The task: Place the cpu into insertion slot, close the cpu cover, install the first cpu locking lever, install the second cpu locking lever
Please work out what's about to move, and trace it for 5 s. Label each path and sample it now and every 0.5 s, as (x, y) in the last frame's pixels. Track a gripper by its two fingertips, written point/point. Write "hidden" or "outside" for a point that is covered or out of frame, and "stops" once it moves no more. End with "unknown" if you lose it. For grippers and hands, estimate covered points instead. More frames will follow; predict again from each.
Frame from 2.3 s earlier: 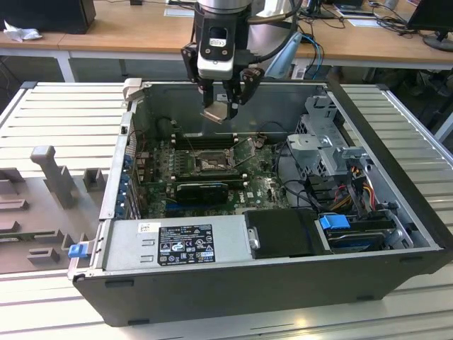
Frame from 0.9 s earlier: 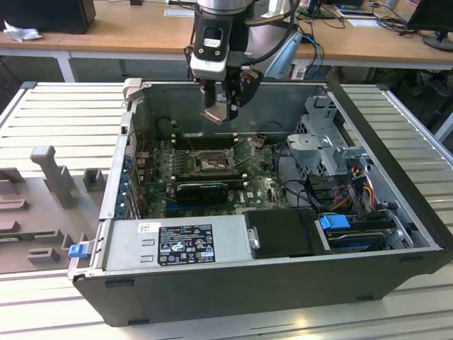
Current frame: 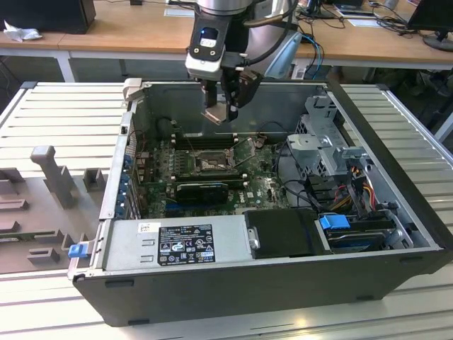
silver square CPU: (217, 113) (217, 116) (217, 118) (217, 120) (217, 122) (217, 124) (217, 126) (217, 129) (217, 131) stops
gripper: (230, 120)/(213, 108) (230, 120)/(213, 109) (229, 124)/(213, 112) (229, 128)/(213, 116) (229, 129)/(214, 117) (228, 131)/(215, 118) (227, 134)/(217, 120) (227, 137)/(218, 122) (227, 139)/(218, 124) stops

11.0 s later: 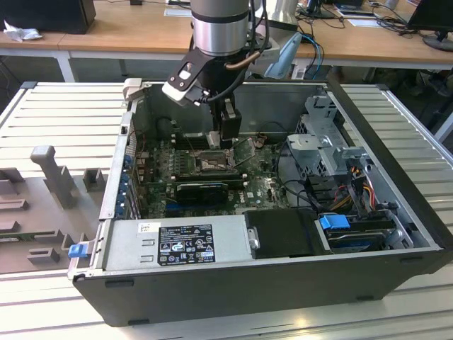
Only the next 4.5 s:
silver square CPU: (217, 140) (218, 141) (218, 142) (218, 144) (219, 146) (218, 147) (218, 149) stops
gripper: (225, 148)/(219, 133) (225, 149)/(219, 134) (225, 150)/(219, 135) (224, 152)/(220, 137) (222, 155)/(220, 139) (221, 158)/(220, 143) (220, 159)/(219, 144) stops

